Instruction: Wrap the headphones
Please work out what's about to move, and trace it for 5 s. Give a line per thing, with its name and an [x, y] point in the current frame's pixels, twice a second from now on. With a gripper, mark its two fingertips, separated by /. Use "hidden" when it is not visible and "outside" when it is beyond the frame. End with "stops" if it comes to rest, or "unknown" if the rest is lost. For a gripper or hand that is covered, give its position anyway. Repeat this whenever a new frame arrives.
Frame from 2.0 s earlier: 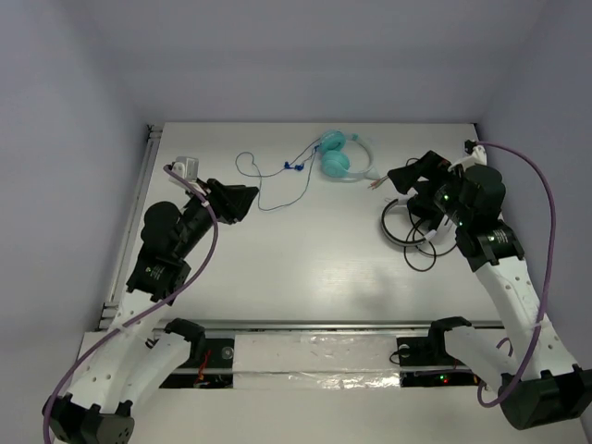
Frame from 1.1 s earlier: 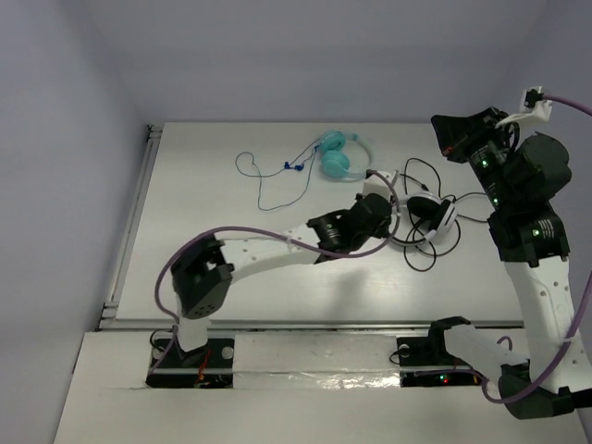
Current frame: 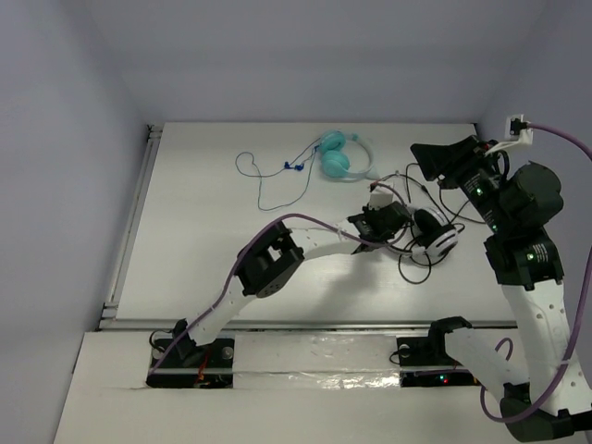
black and white headphones: [422, 231] [392, 235] [395, 236] [376, 211] [326, 167] [314, 180] [318, 174] [312, 157] [301, 160] [287, 172] [311, 230]
robot's left gripper: [377, 228]/[381, 228] [341, 230]/[354, 231] [353, 230]/[358, 231] [333, 208]/[336, 208] [275, 166]/[278, 165] [265, 177]/[268, 176] [270, 169]/[273, 169] [265, 151]/[267, 150] [268, 173]/[270, 171] [247, 189]/[249, 187] [265, 225]/[267, 224]
robot's right gripper: [414, 144]/[427, 146] [390, 162]/[403, 165] [385, 168]/[397, 171] [383, 167]/[399, 170] [383, 164]/[399, 159] [353, 200]/[363, 197] [329, 205]/[338, 203] [329, 210]/[333, 210] [303, 230]/[303, 230] [299, 281]/[300, 281] [311, 276]/[311, 276]

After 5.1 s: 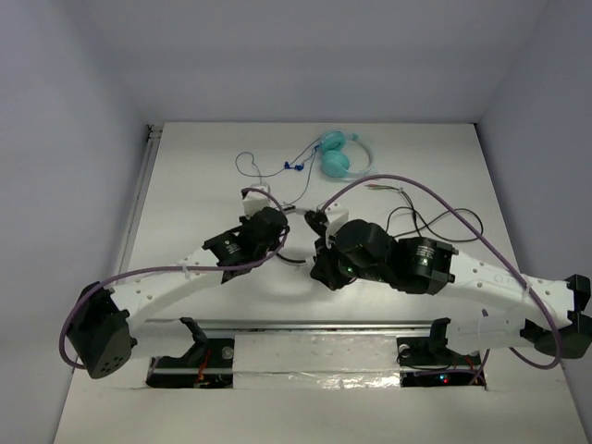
black and white headphones: [314, 238] [325, 264] [328, 272] [327, 278] [322, 265] [318, 265] [309, 256] [308, 237] [309, 208] [288, 156] [282, 178]
robot's left gripper: [270, 231]/[272, 231] [283, 244]/[286, 245] [288, 247]/[291, 248] [289, 249]/[291, 250] [282, 234]/[284, 235] [279, 234]/[282, 235] [267, 228]/[270, 229] [266, 209]/[269, 210] [263, 183]/[266, 184] [235, 151]/[238, 151] [225, 171]/[228, 171]
robot's right gripper: [312, 272]/[312, 272] [332, 241]/[332, 241] [340, 207]/[349, 204] [331, 214]/[339, 211] [316, 233]/[327, 225] [315, 235]/[316, 234] [339, 204]/[339, 204] [323, 230]/[324, 230] [294, 259]/[296, 255] [298, 298]/[299, 295] [293, 311]/[293, 311]

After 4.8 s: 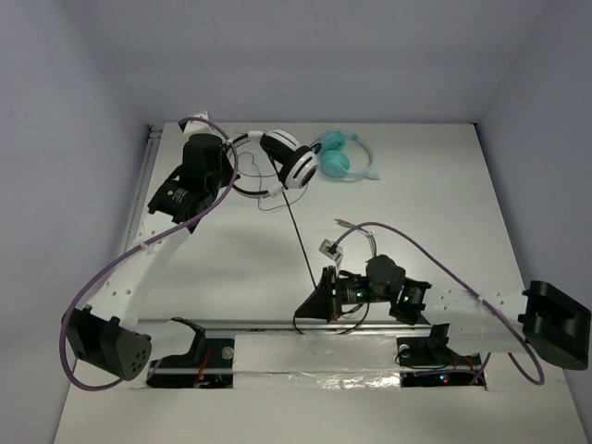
black and white headphones: [279, 162] [289, 209] [302, 242] [315, 272] [318, 272] [325, 244] [322, 203] [305, 165] [287, 170] [286, 204] [300, 246]
robot's left gripper: [226, 166]/[229, 165] [241, 200]/[244, 200] [262, 243]/[265, 244] [273, 245]/[275, 246] [277, 241]/[280, 242] [281, 224]/[284, 225] [271, 182]/[274, 183] [245, 155]/[248, 155] [234, 172]/[237, 171] [226, 201]/[229, 200] [252, 237]/[255, 237]
robot's right gripper: [294, 316]/[294, 316] [303, 280]/[303, 280] [315, 247]/[315, 247] [338, 220]/[338, 220] [323, 238]/[325, 237] [309, 239]/[314, 235] [302, 254]/[307, 250] [293, 298]/[295, 296] [301, 314]/[301, 314] [314, 290]/[314, 290] [329, 254]/[329, 254]

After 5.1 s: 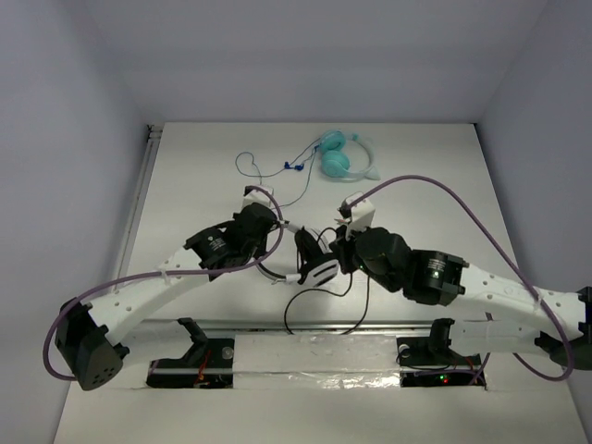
black and white headphones: [303, 254] [316, 268] [315, 266] [308, 269] [316, 279] [317, 246] [316, 217] [317, 205] [318, 191] [295, 169] [287, 199]
robot's left gripper: [257, 240]/[260, 240] [274, 246]/[277, 247] [270, 238]/[272, 240] [268, 239]/[271, 240] [280, 244]/[283, 246] [275, 218]/[278, 219] [267, 194]/[270, 194] [268, 183]/[271, 183] [267, 176]/[270, 176] [238, 164]/[241, 164] [234, 197]/[237, 196]
robot's right gripper: [331, 242]/[331, 242] [339, 212]/[339, 212] [339, 216]/[346, 215] [344, 231]/[366, 229] [338, 219]/[358, 217] [350, 210]/[363, 210] [325, 237]/[338, 234] [298, 251]/[310, 250] [281, 267]/[283, 267] [278, 299]/[278, 299] [292, 301]/[292, 301]

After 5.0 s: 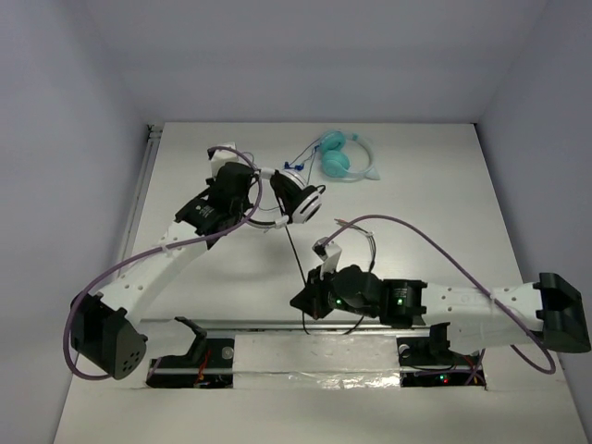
black and white headphones: [287, 197] [293, 230] [302, 251] [309, 264] [315, 262] [318, 246] [319, 216] [308, 176] [291, 197] [295, 234] [315, 260]
robot's left gripper: [235, 195]/[238, 194] [249, 224]/[252, 224] [257, 239]/[260, 240] [266, 241]/[269, 242] [274, 235]/[276, 236] [274, 215]/[277, 217] [267, 190]/[270, 191] [251, 166]/[254, 165] [237, 193]/[240, 192] [253, 231]/[256, 231] [267, 251]/[270, 252]
robot's right gripper: [289, 304]/[289, 304] [315, 272]/[315, 272] [326, 234]/[326, 234] [331, 209]/[344, 204] [323, 214]/[329, 212] [306, 235]/[311, 232] [306, 259]/[312, 257] [299, 296]/[299, 296] [289, 325]/[289, 325] [314, 285]/[314, 285] [343, 229]/[343, 229]

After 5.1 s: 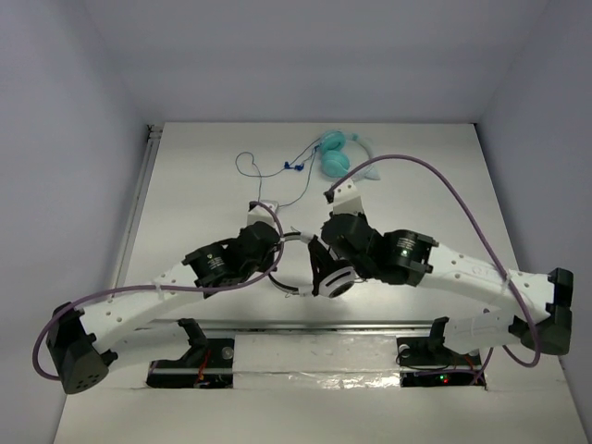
black and white headphones: [319, 265] [327, 273] [324, 272] [325, 250] [325, 239] [324, 232] [325, 228] [327, 226] [328, 224] [327, 217] [322, 189]
robot's left gripper: [270, 253]/[273, 254] [280, 255]/[283, 256] [280, 244]/[283, 245] [275, 222]/[278, 223] [273, 213]/[276, 214] [271, 203]/[274, 204] [269, 201]/[273, 202] [276, 201]/[279, 202] [275, 200]/[277, 200] [277, 195]/[280, 195] [270, 180]/[273, 180]
robot's right gripper: [344, 225]/[344, 225] [335, 207]/[336, 207] [315, 230]/[317, 229] [301, 235]/[304, 232] [301, 245]/[307, 240] [307, 248]/[314, 244] [315, 252]/[323, 249] [313, 254]/[324, 251] [318, 246]/[327, 244] [326, 256]/[326, 256] [324, 262]/[324, 262]

